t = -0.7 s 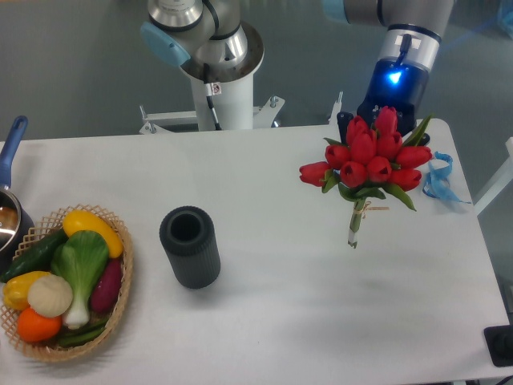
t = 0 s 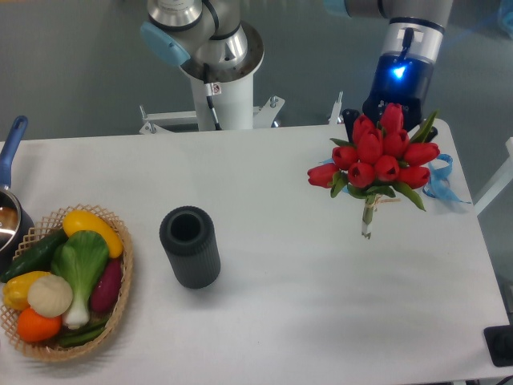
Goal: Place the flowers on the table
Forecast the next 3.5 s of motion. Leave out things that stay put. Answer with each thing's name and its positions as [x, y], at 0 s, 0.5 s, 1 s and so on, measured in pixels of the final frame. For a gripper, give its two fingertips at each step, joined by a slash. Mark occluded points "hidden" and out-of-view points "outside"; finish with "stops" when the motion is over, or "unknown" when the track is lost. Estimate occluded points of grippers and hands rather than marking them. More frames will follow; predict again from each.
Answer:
red tulip bouquet: [376, 163] [369, 185] [362, 208] [341, 246] [333, 276] [331, 298] [333, 303] [333, 303]
gripper: [382, 187]/[362, 182] [394, 179]/[374, 175] [384, 195]/[366, 190] [364, 230]/[349, 222] [345, 268]/[333, 259] [362, 292]/[326, 265] [423, 258]/[374, 238] [476, 166]/[426, 140]

